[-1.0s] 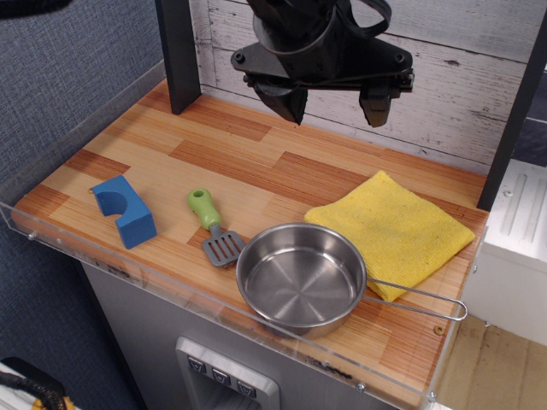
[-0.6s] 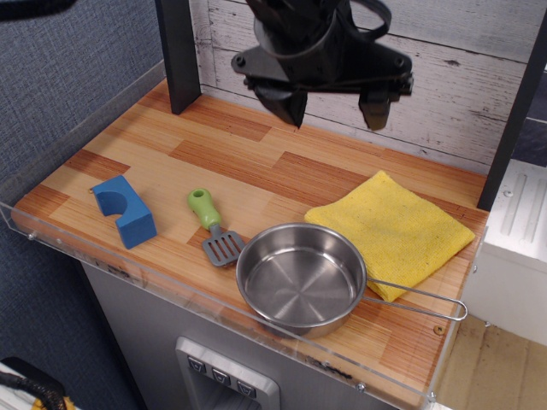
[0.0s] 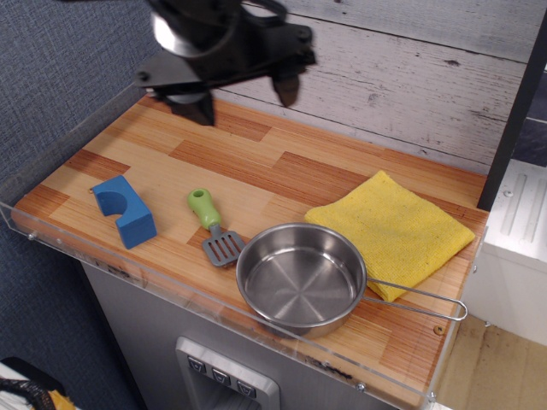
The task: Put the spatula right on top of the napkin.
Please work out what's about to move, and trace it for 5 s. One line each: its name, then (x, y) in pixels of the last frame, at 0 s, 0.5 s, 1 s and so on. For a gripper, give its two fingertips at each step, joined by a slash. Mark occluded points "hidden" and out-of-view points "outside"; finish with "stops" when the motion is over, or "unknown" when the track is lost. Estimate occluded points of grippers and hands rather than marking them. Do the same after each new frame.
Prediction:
green-handled gray spatula: (215, 229) (215, 229) (215, 229) (215, 229) (215, 229) (215, 229) (215, 229) (211, 230) (196, 235) (199, 216) (176, 145)
black robot gripper: (209, 125)/(289, 106) (179, 162)/(256, 145) (191, 207)/(261, 195) (190, 206)/(255, 192) (189, 197)/(250, 182) (187, 208)/(248, 197) (179, 225)/(240, 218) (177, 232)/(230, 228) (181, 237)/(207, 235) (183, 216)/(210, 214) (159, 144)/(188, 140)

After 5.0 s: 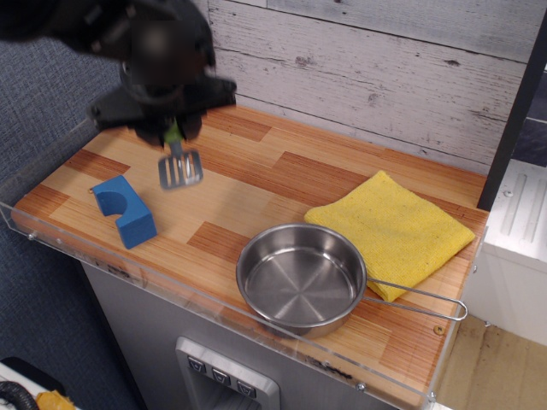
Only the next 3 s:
green-handled gray spatula: (176, 145) (251, 104) (375, 116) (394, 168) (381, 221) stops
black robot gripper: (159, 144)/(188, 140) (234, 105)/(264, 100) (359, 117)/(390, 115) (378, 167)/(409, 168) (367, 222)/(397, 225) (355, 223)/(401, 228) (350, 199)/(418, 202)

